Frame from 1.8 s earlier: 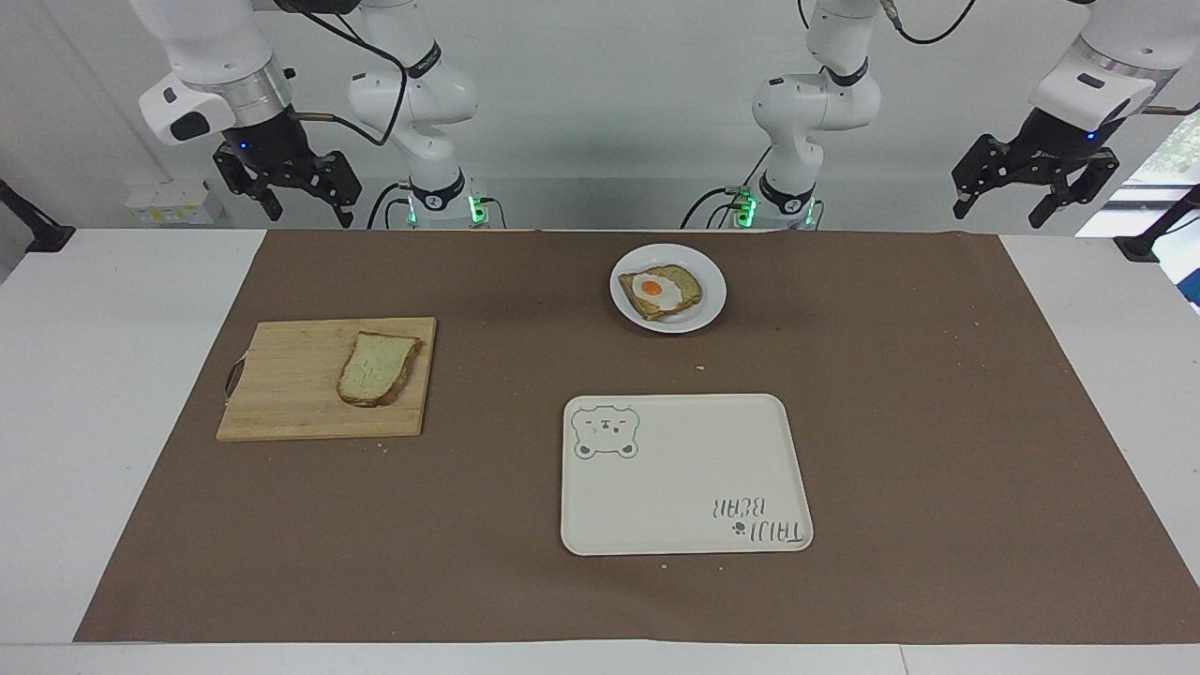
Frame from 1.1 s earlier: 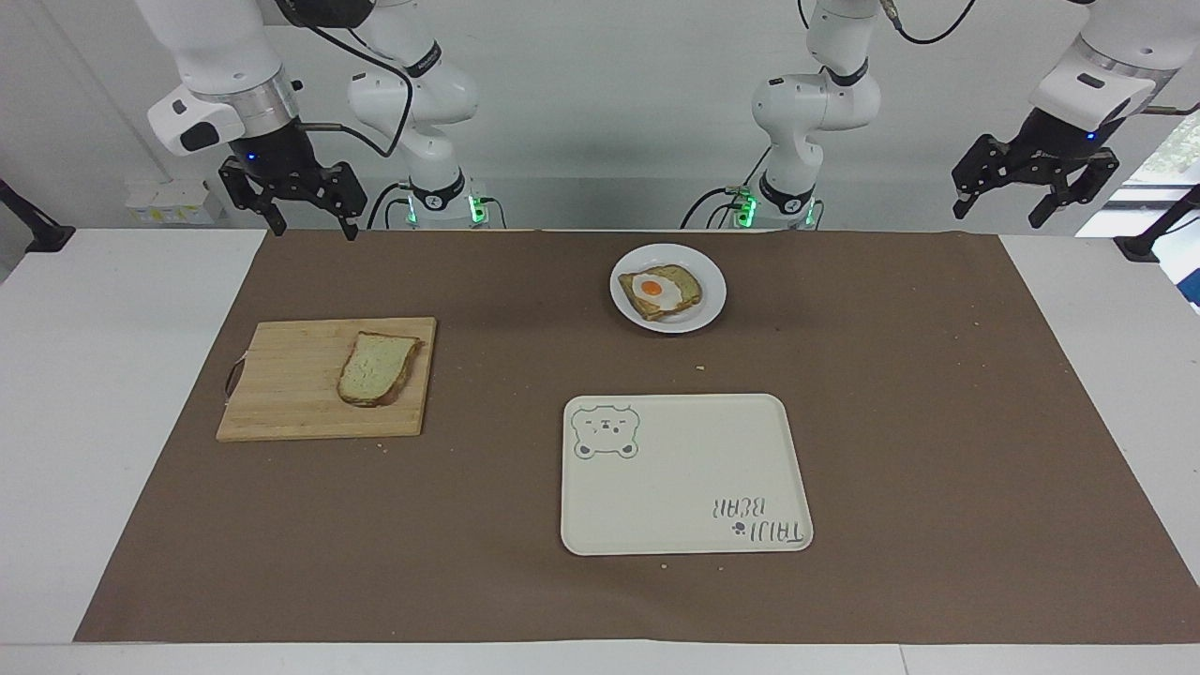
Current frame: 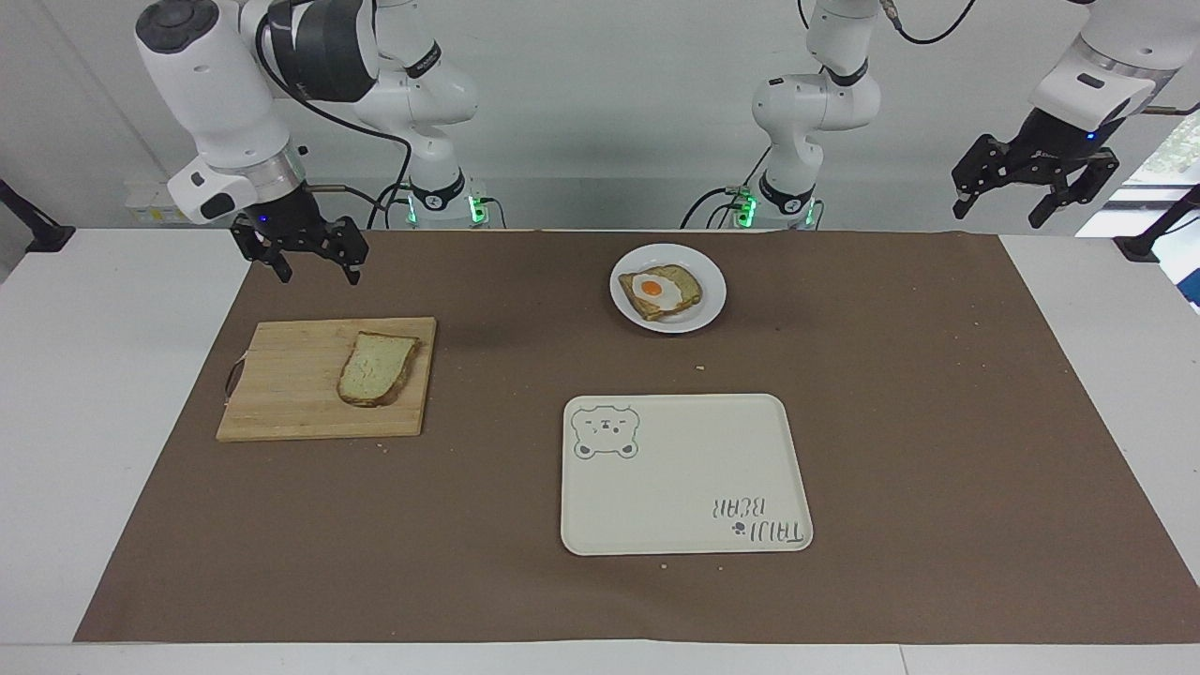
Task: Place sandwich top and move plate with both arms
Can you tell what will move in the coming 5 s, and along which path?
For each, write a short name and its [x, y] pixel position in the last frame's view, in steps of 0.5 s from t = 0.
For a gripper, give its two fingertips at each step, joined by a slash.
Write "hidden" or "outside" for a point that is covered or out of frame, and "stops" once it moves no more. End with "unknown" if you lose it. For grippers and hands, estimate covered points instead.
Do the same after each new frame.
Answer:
plain bread slice: [379, 367] [379, 367] [379, 367] [379, 367] [377, 369] [377, 369] [377, 369] [401, 352] [438, 335] [537, 323] [621, 300]
robot's right gripper: [295, 298]/[356, 301] [305, 334]/[361, 334] [330, 372]/[381, 370] [325, 366]/[372, 364] [342, 368]/[373, 366] [350, 368]/[364, 368] [353, 370]/[359, 370] [351, 356]/[358, 355] [403, 337]/[409, 335] [504, 325]/[511, 323] [609, 288]/[616, 287]

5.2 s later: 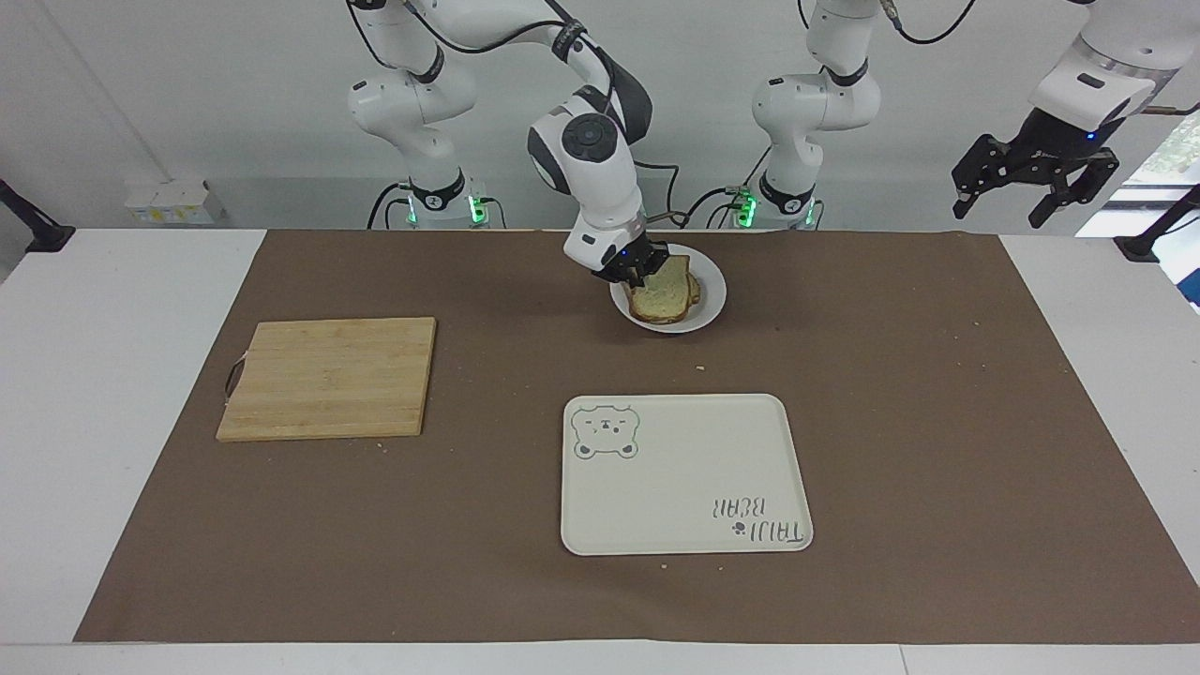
robot's left gripper: [962, 213]/[1032, 220] [962, 213]/[1032, 220] [962, 213]/[1032, 220] [962, 213]/[1032, 220] [962, 212]/[1031, 219] [954, 210]/[1024, 218] [923, 209]/[991, 221] [854, 244]/[908, 263] [785, 282]/[828, 298] [742, 282]/[775, 302] [724, 280]/[746, 298]
robot's right gripper: [635, 288]/[641, 286] [651, 285]/[657, 284] [644, 290]/[663, 287] [599, 287]/[649, 279] [524, 286]/[580, 282] [448, 264]/[512, 266] [338, 216]/[404, 228] [262, 207]/[329, 217] [265, 226]/[327, 237] [261, 239]/[324, 251] [265, 237]/[328, 249]

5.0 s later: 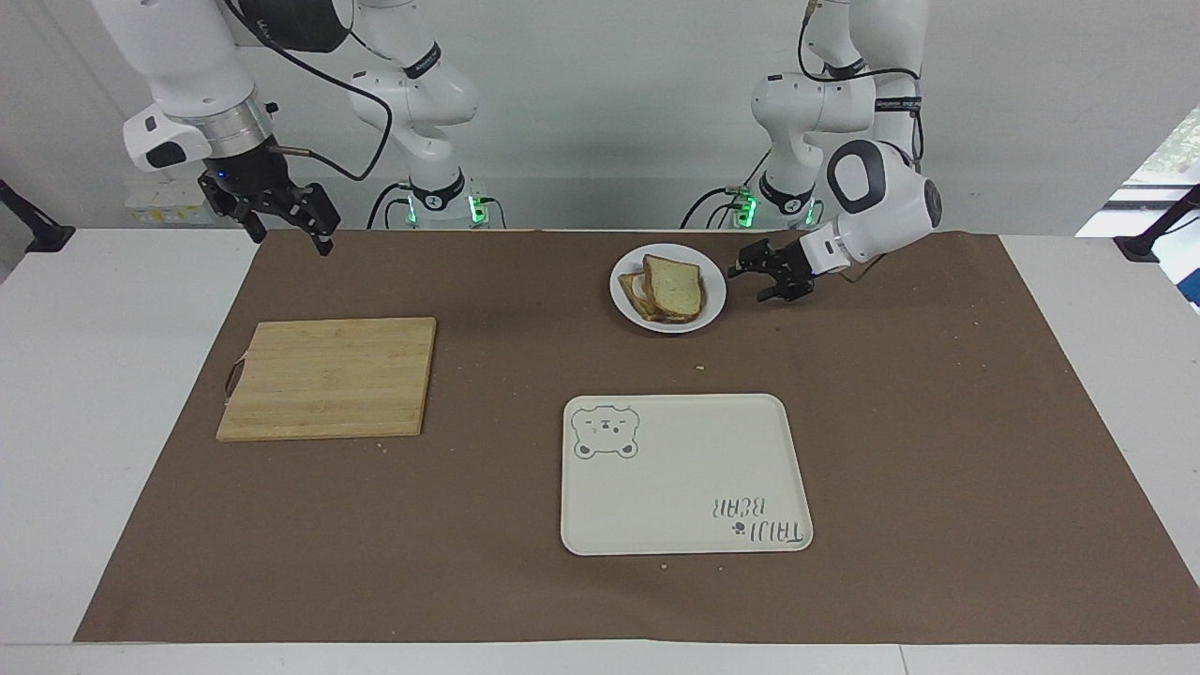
plain bread slice: [673, 287] [672, 286] [668, 282] [671, 285] [680, 287] [693, 291] [705, 299] [714, 314] [720, 326] [724, 346] [726, 375]
white round plate: [668, 289] [667, 288] [662, 285] [665, 287] [675, 289] [688, 294] [696, 303] [705, 318] [711, 329] [715, 348] [716, 379]
toast with fried egg: [660, 291] [659, 290] [655, 289] [658, 291] [665, 294] [677, 301] [685, 311] [694, 327] [699, 339] [704, 360] [705, 392]
robot's left gripper: [726, 279]/[749, 298] [709, 289]/[720, 299] [703, 283]/[703, 283] [704, 283]/[704, 284] [715, 286]/[716, 287] [731, 290]/[731, 291] [736, 299]/[736, 300] [746, 314]/[747, 315] [750, 319]/[751, 320] [756, 335]/[757, 336] [751, 374]/[751, 375]

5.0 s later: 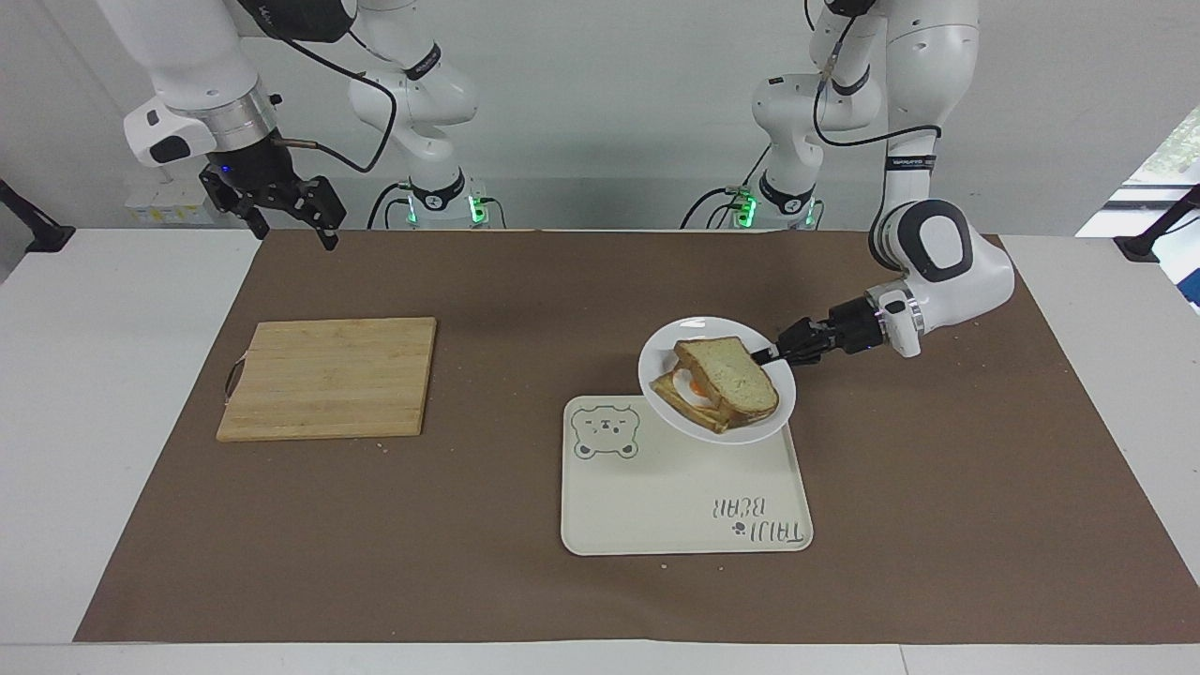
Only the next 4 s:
plain bread slice: [726, 377] [712, 415] [692, 440] [693, 462] [689, 468] stops
white round plate: [716, 381] [705, 419] [684, 444] [686, 466] stops
toast with fried egg: [705, 394] [693, 436] [675, 460] [677, 483] stops
robot's left gripper: [749, 376]/[749, 377] [743, 396]/[744, 397] [726, 412]/[727, 413] [728, 443]/[729, 443] [724, 441]/[728, 442] [744, 426]/[778, 440] [833, 365]/[891, 382] [907, 262]/[978, 275] [904, 183]/[976, 197]

